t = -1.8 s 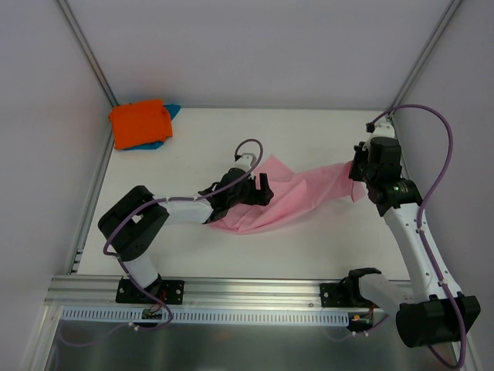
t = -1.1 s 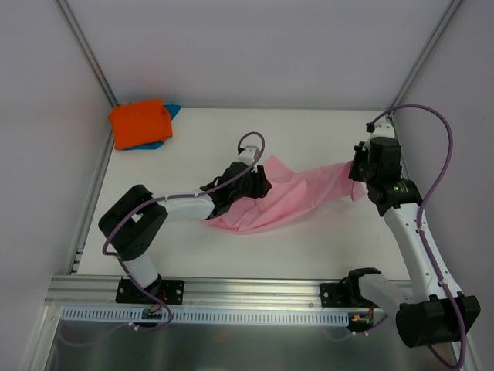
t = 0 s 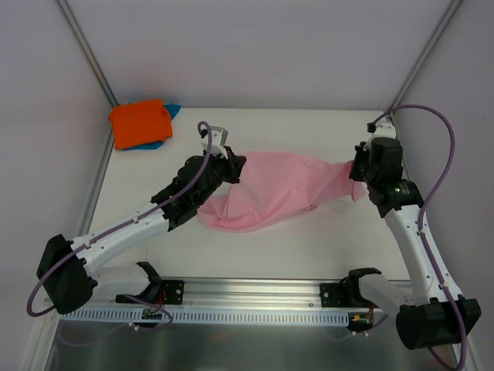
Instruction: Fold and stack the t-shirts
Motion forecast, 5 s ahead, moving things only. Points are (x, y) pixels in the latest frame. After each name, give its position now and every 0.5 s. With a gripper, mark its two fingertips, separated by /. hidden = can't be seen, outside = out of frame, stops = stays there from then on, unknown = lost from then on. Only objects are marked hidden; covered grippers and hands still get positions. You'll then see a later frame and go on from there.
pink t-shirt: (276, 188) (276, 189) (279, 202) (282, 215) (282, 223) (281, 188) (280, 156) (288, 191) (276, 204) (268, 189) (267, 171)
robot's left gripper: (244, 157)/(245, 158) (227, 162)/(227, 162) (203, 169)/(203, 170) (182, 178)/(182, 179) (166, 175)/(167, 175) (166, 138)/(167, 138) (165, 130)/(166, 131) (154, 140)/(155, 141) (163, 139)/(164, 140) (192, 133)/(193, 133) (205, 111)/(206, 111)
robot's right gripper: (355, 164)/(355, 164) (363, 162)/(363, 162) (382, 172)/(382, 172) (397, 192)/(397, 192) (408, 190)/(408, 190) (407, 124)/(407, 124) (411, 104)/(411, 104) (436, 142)/(436, 142) (397, 129)/(397, 129) (340, 122)/(340, 122) (326, 113)/(326, 113)

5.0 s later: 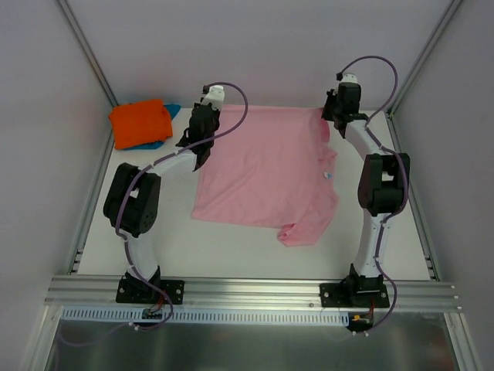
pink t-shirt: (267, 169) (264, 143) (253, 157) (253, 158) (253, 158) (252, 169) (252, 185) stops
robot's left gripper: (205, 108)/(205, 108) (195, 88)/(196, 89) (157, 99)/(186, 101) (177, 140)/(205, 137) (196, 170)/(220, 166) (200, 180)/(223, 175) (188, 214)/(212, 206) (185, 213)/(209, 206) (177, 156)/(204, 152) (159, 143)/(182, 137) (157, 147)/(173, 139)
robot's right gripper: (326, 110)/(326, 110) (317, 87)/(320, 87) (321, 124)/(344, 129) (307, 150)/(331, 154) (290, 169)/(312, 174) (288, 176)/(308, 182) (304, 212)/(327, 221) (320, 213)/(345, 222) (308, 170)/(334, 176) (308, 180)/(333, 185) (309, 183)/(334, 188)

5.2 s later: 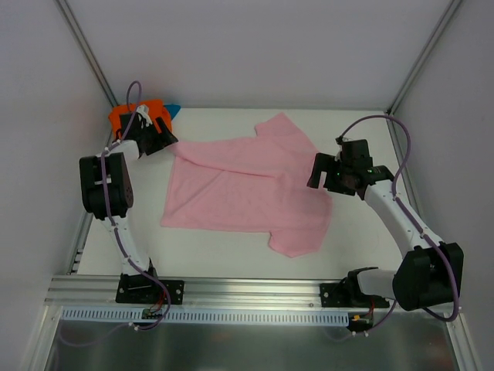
robot's left gripper: (163, 146)/(177, 139) (165, 140)/(178, 133) (164, 148)/(177, 141) (169, 144)/(172, 143) (170, 142)/(174, 140) (172, 141)/(173, 141) (173, 141)/(174, 141) (174, 137)/(174, 137) (178, 140)/(179, 140) (180, 142)/(180, 141) (184, 141)/(184, 141)
robot's right gripper: (309, 184)/(334, 189) (309, 184)/(333, 189) (309, 184)/(334, 189) (309, 184)/(333, 189) (307, 184)/(332, 190) (293, 149)/(315, 154) (282, 132)/(299, 141) (294, 143)/(311, 153) (305, 145)/(322, 156) (297, 125)/(312, 137) (293, 122)/(304, 135)

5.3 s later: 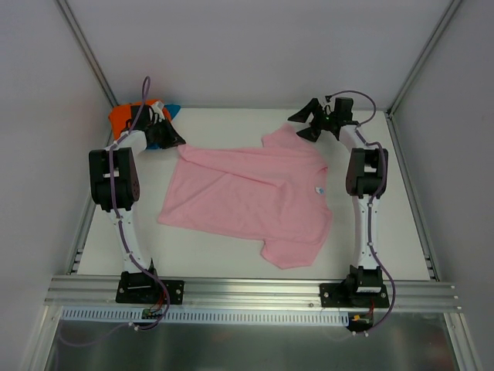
pink t-shirt: (253, 196) (253, 197) (253, 197) (254, 195) (256, 188) (259, 181) (262, 181) (262, 181) (261, 184) stops
robot's left gripper: (185, 142)/(186, 141) (185, 142)/(186, 142) (185, 142)/(186, 142) (187, 137)/(188, 136) (188, 133)/(188, 132) (197, 122)/(197, 122) (199, 131)/(200, 131) (198, 129)/(199, 129) (191, 129)/(200, 127) (172, 123)/(193, 125) (193, 178)/(210, 172)
robot's right gripper: (288, 121)/(296, 134) (282, 132)/(284, 138) (285, 142)/(285, 142) (304, 128)/(304, 128) (314, 116)/(314, 116) (325, 110)/(325, 110) (328, 109)/(328, 109) (326, 124)/(326, 124) (322, 112)/(332, 119) (323, 126)/(340, 132) (301, 176)/(316, 185)

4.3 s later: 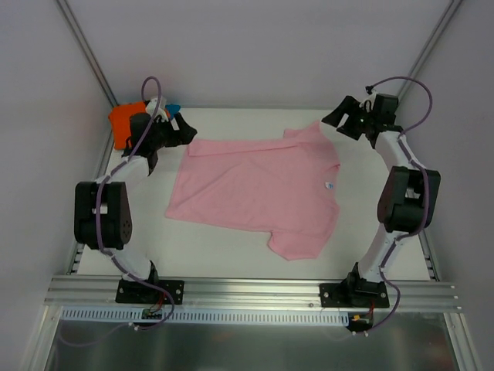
pink t-shirt: (261, 187) (261, 187) (261, 187) (264, 194) (268, 203) (268, 209) (264, 212) stops
robot's left gripper: (178, 131)/(196, 130) (180, 150)/(199, 148) (199, 190)/(216, 182) (199, 200)/(216, 191) (205, 208)/(220, 198) (197, 228)/(213, 219) (182, 152)/(203, 152) (178, 161)/(189, 165) (180, 166)/(191, 168) (183, 172)/(193, 173) (182, 170)/(191, 171)
robot's right gripper: (324, 119)/(338, 128) (306, 157)/(323, 164) (296, 183)/(311, 193) (291, 197)/(307, 206) (298, 212)/(316, 221) (305, 221)/(325, 229) (308, 217)/(327, 224) (311, 196)/(332, 202) stops

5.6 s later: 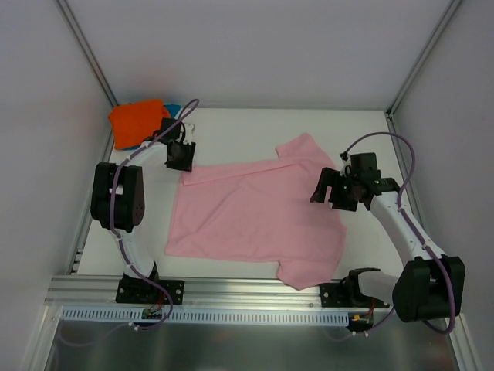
pink t-shirt: (264, 213) (263, 212) (263, 211) (263, 211) (263, 211) (263, 211) (263, 211) (263, 211) (265, 208) (267, 202) (269, 197)
robot's left gripper: (183, 169)/(191, 170) (187, 169)/(188, 169) (190, 156)/(191, 156) (200, 162)/(201, 162) (203, 160)/(204, 160) (203, 160)/(204, 160) (203, 160)/(204, 160) (204, 161)/(205, 161) (204, 159)/(205, 159) (206, 147)/(207, 147) (204, 147)/(205, 147)
robot's right gripper: (312, 200)/(333, 205) (311, 200)/(332, 206) (304, 146)/(323, 153) (297, 132)/(310, 141) (310, 122)/(321, 132) (308, 124)/(317, 135) (305, 132)/(311, 140) (303, 136)/(305, 140) (304, 140)/(304, 140) (319, 127)/(319, 127) (327, 126)/(327, 126)

